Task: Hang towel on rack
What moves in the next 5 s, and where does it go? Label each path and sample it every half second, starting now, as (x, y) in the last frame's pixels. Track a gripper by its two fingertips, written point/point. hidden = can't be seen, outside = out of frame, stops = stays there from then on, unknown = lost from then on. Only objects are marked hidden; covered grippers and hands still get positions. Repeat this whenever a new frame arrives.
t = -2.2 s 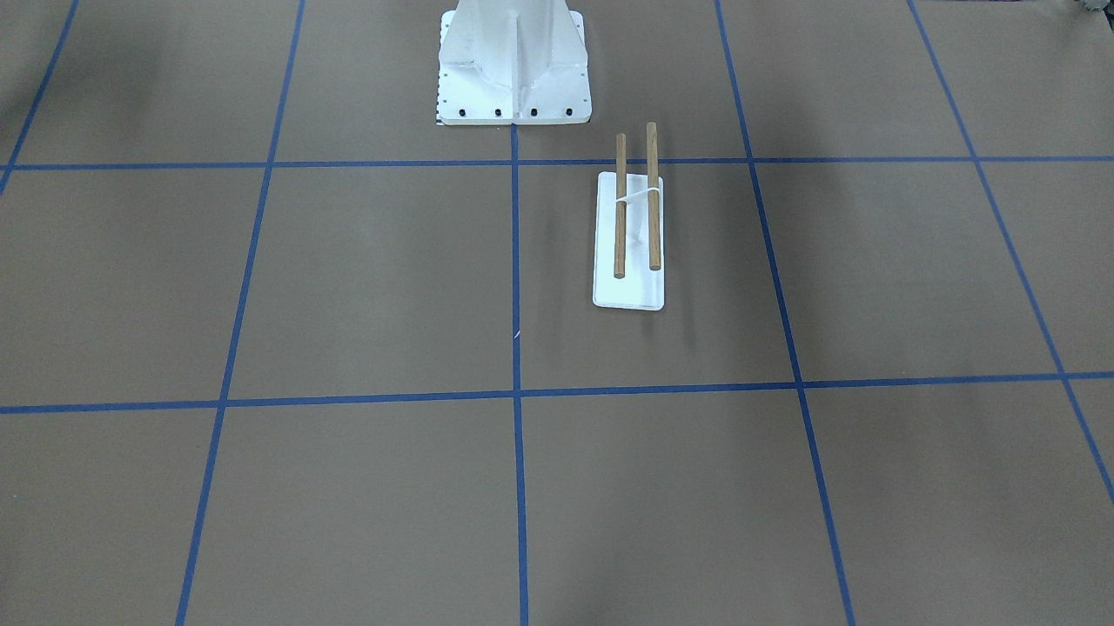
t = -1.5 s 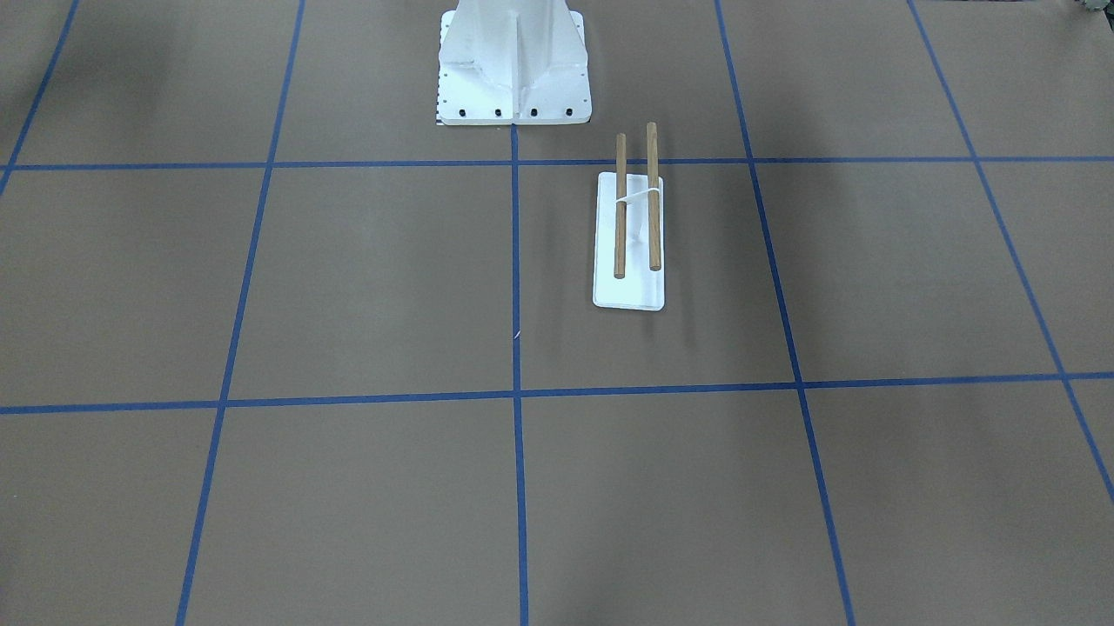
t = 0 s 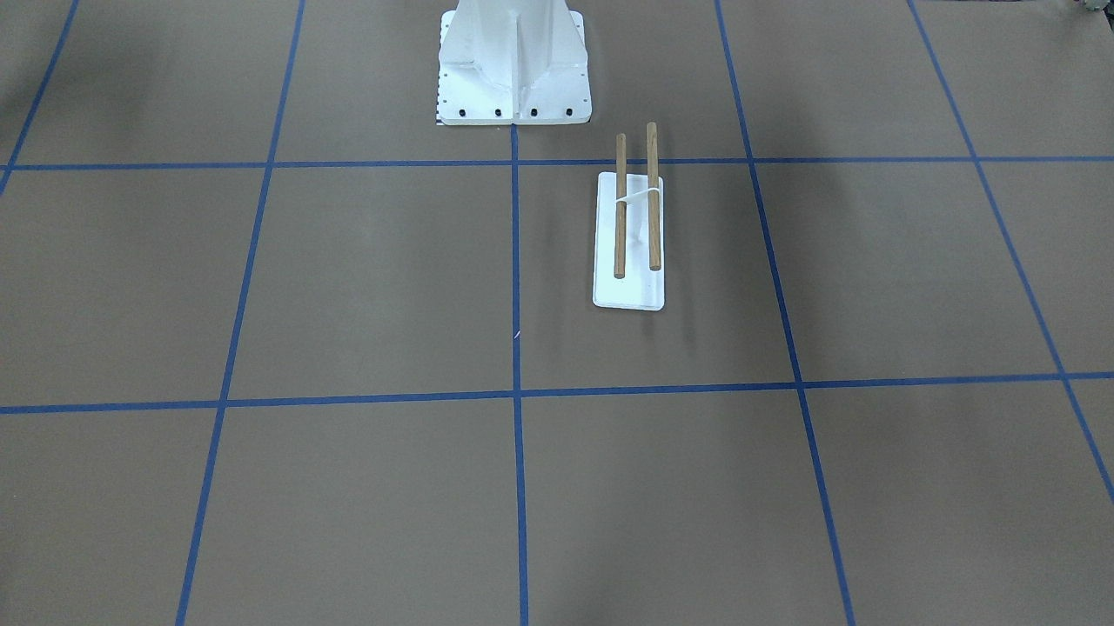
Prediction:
gray towel: hidden hidden hidden hidden hidden (24, 409) (82, 369) (211, 312) (346, 282) (447, 252) (479, 243)
robot's left gripper: outside outside outside outside outside outside outside (1011, 307)/(939, 276) (750, 261)/(692, 250) (606, 250)/(548, 254) (560, 246)/(507, 251)
robot's right gripper: outside outside outside outside outside outside outside (162, 208)/(161, 208) (332, 180)/(331, 180) (452, 160)/(451, 160) (479, 148)/(478, 149)

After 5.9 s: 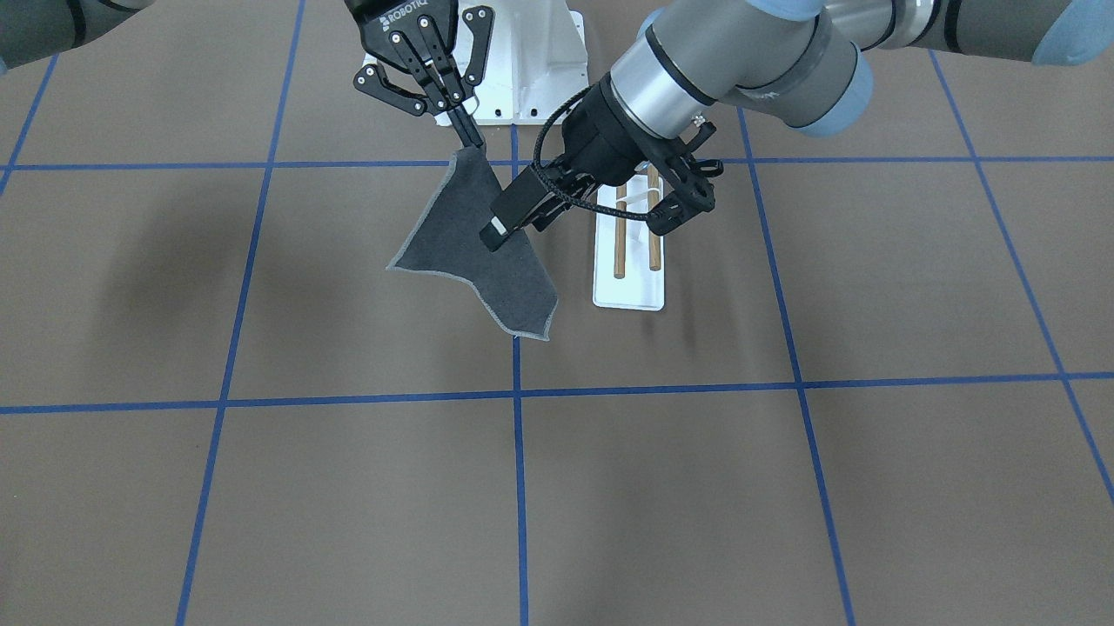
gray towel: (477, 247) (475, 247) (484, 253) (514, 270) (543, 287) (585, 259) (629, 226) (641, 223) stops
robot's left gripper: (533, 226)/(488, 243) (525, 228)/(489, 242) (507, 234)/(499, 237) (505, 235)/(504, 235) (542, 254)/(541, 254) (600, 210)/(599, 210) (629, 167)/(628, 166) (669, 182)/(668, 181) (649, 187)/(649, 186) (647, 194)/(645, 193) (684, 210)/(637, 191)
robot's right gripper: (479, 147)/(478, 148) (477, 148)/(476, 148) (478, 146)/(477, 147) (478, 144)/(475, 145) (467, 135)/(411, 164) (341, 199)/(254, 227) (186, 284)/(88, 311) (34, 326)/outside outside outside outside

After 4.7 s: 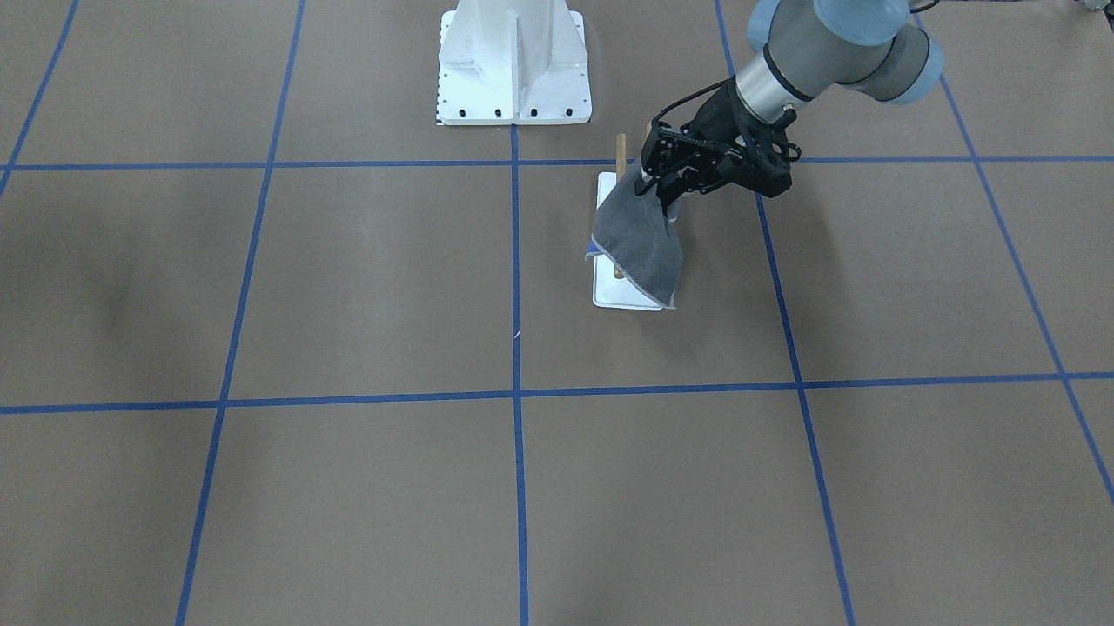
robot's left gripper: (657, 200)/(640, 194) (696, 216)/(645, 196) (783, 263)/(728, 246) (972, 314)/(900, 292) outside/(1068, 306) outside outside outside outside outside outside

